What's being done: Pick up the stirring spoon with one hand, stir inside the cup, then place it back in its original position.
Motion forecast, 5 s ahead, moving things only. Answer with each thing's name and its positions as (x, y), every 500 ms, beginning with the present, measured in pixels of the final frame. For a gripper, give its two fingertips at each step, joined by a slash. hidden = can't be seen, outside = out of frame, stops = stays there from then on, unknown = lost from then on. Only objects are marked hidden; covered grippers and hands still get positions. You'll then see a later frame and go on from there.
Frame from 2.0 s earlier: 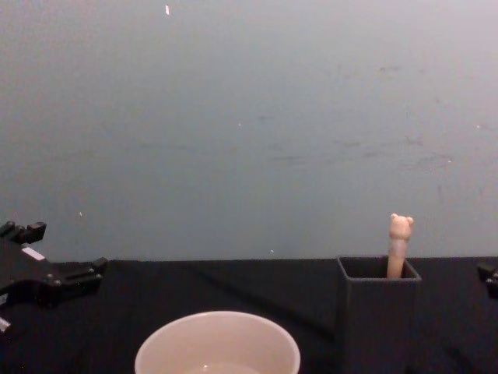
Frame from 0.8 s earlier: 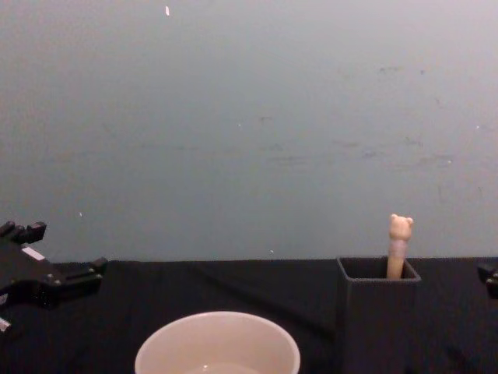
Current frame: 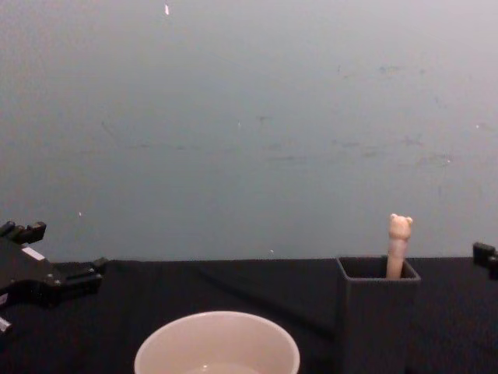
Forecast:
metal spoon with bear-shaped handle: (392, 301) (392, 301) (392, 301) (392, 301) (392, 301) (392, 301) (393, 300) (394, 300) (395, 280) (397, 248) (391, 216)
robot's right gripper: (480, 252)/outside (430, 239)/(480, 214) (392, 244)/(440, 223) (373, 243)/(420, 225) (373, 242)/(420, 224) (375, 242)/(419, 225) (385, 237)/(408, 228) (394, 235)/(404, 231) (394, 235)/(404, 231) (398, 206)/(409, 204) (413, 132)/(423, 132)

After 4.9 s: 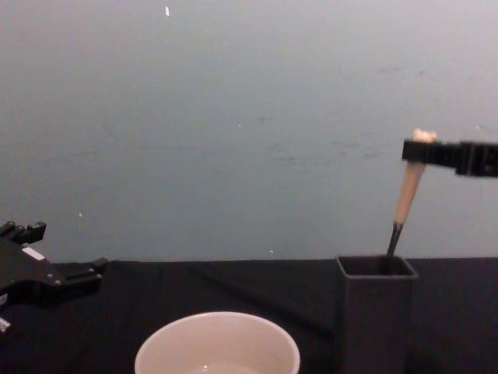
metal spoon with bear-shaped handle: (398, 223) (363, 190) (321, 178) (277, 252) (240, 296) (210, 308) (230, 310) (261, 312) (256, 315) (228, 317) (219, 305)
robot's right gripper: (411, 148)/(421, 148) (403, 79)/(413, 82) (338, 103)/(348, 106) (285, 174)/(296, 173) (243, 221)/(255, 217) (207, 238)/(220, 233) (219, 225)/(232, 221) (265, 229)/(277, 224) (254, 269)/(266, 262) (206, 265)/(219, 259) (213, 234)/(226, 231)

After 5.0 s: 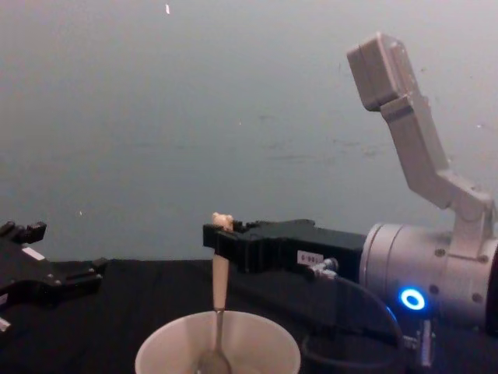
metal spoon with bear-shaped handle: (219, 305) (254, 307) (247, 324) (211, 324) (219, 295) (260, 293) (252, 322) (211, 323) (225, 301) (258, 304) (235, 316)
robot's right gripper: (213, 234)/(226, 231) (252, 230)/(264, 226) (250, 250)/(263, 246) (196, 252)/(211, 248) (211, 219)/(225, 216) (257, 215)/(270, 213) (249, 245)/(261, 241) (198, 247)/(212, 243) (215, 227)/(228, 224) (254, 226)/(267, 222) (242, 255)/(254, 249)

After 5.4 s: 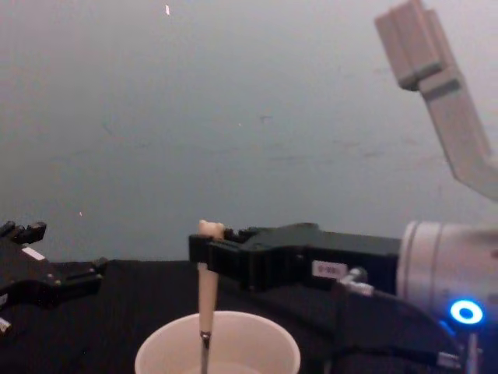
metal spoon with bear-shaped handle: (205, 326) (228, 310) (251, 295) (256, 313) (260, 290) (293, 230) (353, 169) (393, 168) (401, 204) (389, 246) (382, 277)
robot's right gripper: (198, 246)/(212, 240) (192, 232)/(206, 228) (241, 220)/(253, 217) (251, 243)/(263, 240) (255, 216)/(268, 214) (297, 152)/(309, 154) (378, 89)/(388, 95) (428, 85)/(438, 91) (411, 137)/(422, 140) (394, 180)/(405, 182) (388, 213)/(399, 214)

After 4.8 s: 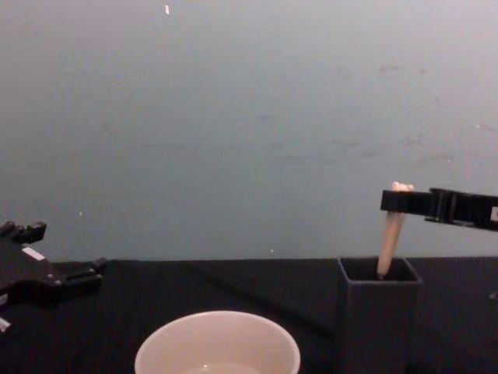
metal spoon with bear-shaped handle: (382, 272) (381, 284) (380, 296) (379, 303) stops
robot's right gripper: (390, 202)/(401, 203) (388, 224)/(399, 225) (387, 237)/(398, 238) (388, 238)/(399, 238) (387, 237)/(399, 237) (372, 235)/(409, 238) (367, 234)/(416, 237) (407, 151)/(460, 164) (468, 258)/outside (467, 302)/outside (467, 302)/outside

